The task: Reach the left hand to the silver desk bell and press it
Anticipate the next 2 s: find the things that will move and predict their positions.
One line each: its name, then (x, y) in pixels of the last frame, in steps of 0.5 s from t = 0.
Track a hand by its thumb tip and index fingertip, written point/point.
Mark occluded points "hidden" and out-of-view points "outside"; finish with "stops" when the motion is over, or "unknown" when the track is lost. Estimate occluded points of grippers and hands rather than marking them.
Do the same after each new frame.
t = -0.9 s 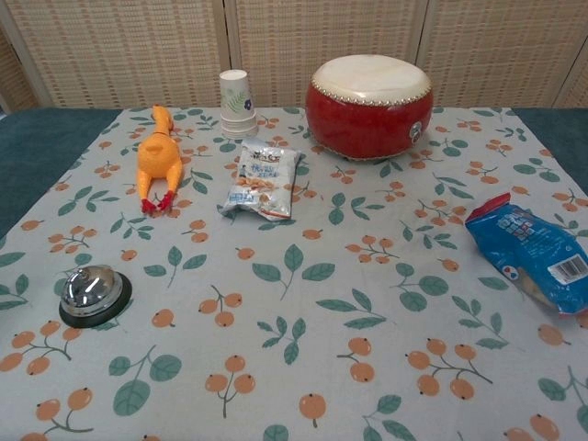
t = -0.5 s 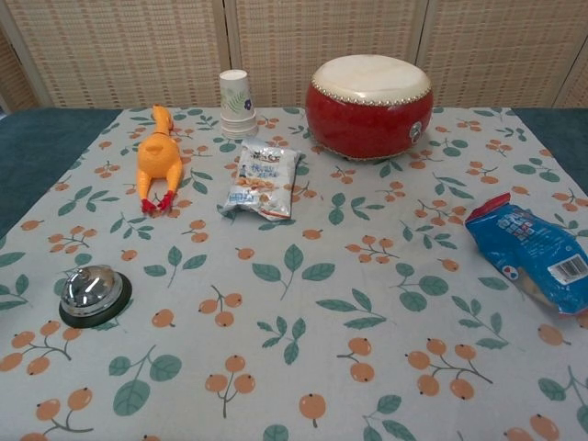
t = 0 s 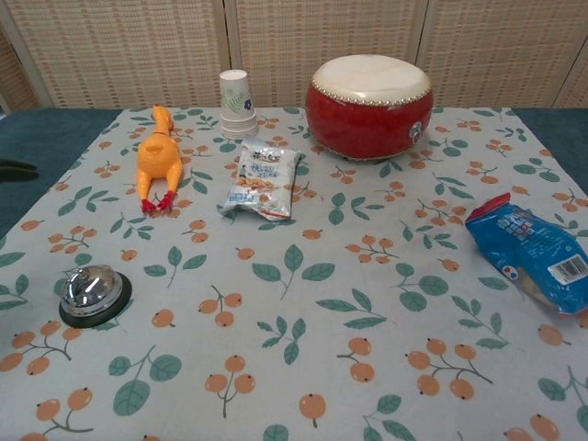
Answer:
left robot hand: (0, 225)/(39, 175) (32, 267)/(119, 229) (67, 306)/(145, 267) (59, 291)/(141, 247) (0, 232)/(73, 185)

